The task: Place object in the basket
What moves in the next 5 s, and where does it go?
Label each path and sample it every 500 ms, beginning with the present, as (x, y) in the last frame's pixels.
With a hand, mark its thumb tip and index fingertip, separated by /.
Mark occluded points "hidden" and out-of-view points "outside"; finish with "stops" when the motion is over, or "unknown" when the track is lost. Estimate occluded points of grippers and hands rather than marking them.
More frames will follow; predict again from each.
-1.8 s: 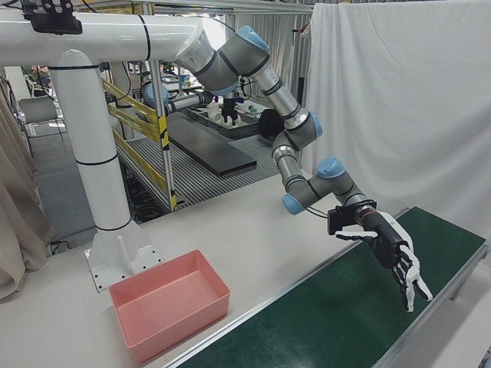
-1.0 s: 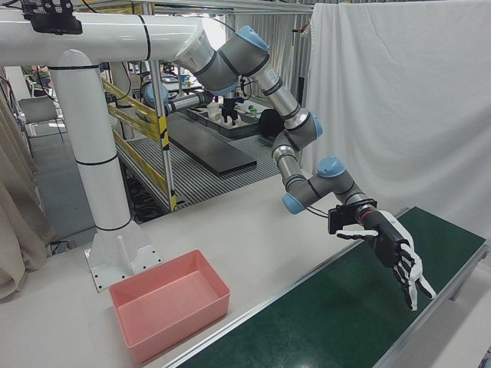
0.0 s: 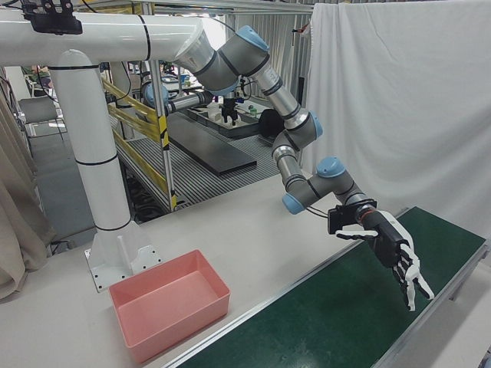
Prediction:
five-fingered robot hand: (338, 234)/(433, 297) (338, 234)/(433, 297) (338, 234)/(433, 297) (337, 233)/(433, 296) (337, 232)/(433, 296) (337, 232)/(433, 295) (336, 234)/(432, 298) (335, 237)/(431, 300) (334, 239)/(428, 302) (332, 240)/(425, 304) (331, 242)/(423, 306)

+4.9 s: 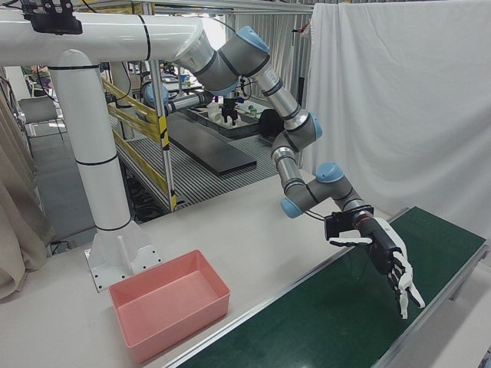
clear plastic bottle with red cap: hidden hidden hidden hidden hidden hidden (208, 357) (217, 355) (235, 350) (251, 344) (265, 338)
five-fingered robot hand: (331, 241)/(423, 306) (332, 244)/(425, 308) (333, 245)/(426, 309) (332, 245)/(426, 310) (331, 245)/(425, 311) (325, 250)/(420, 321) (318, 256)/(416, 330) (308, 265)/(408, 343) (297, 276)/(396, 357) (287, 279)/(382, 363) (280, 277)/(373, 365)

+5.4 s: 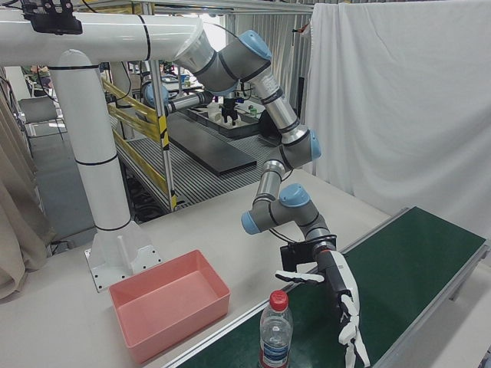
clear plastic bottle with red cap: (276, 333) (288, 326) (301, 318) (298, 302) (295, 286) (292, 271) (229, 242) (208, 244) (186, 247) (170, 255) (172, 280)
five-fingered robot hand: (276, 274)/(367, 365) (271, 278)/(344, 356) (265, 281)/(321, 348) (261, 269)/(309, 325) (256, 258)/(298, 303) (252, 246)/(287, 280) (202, 217)/(222, 251) (182, 218)/(199, 255) (162, 220)/(176, 259) (149, 218)/(160, 260) (157, 208)/(167, 255)

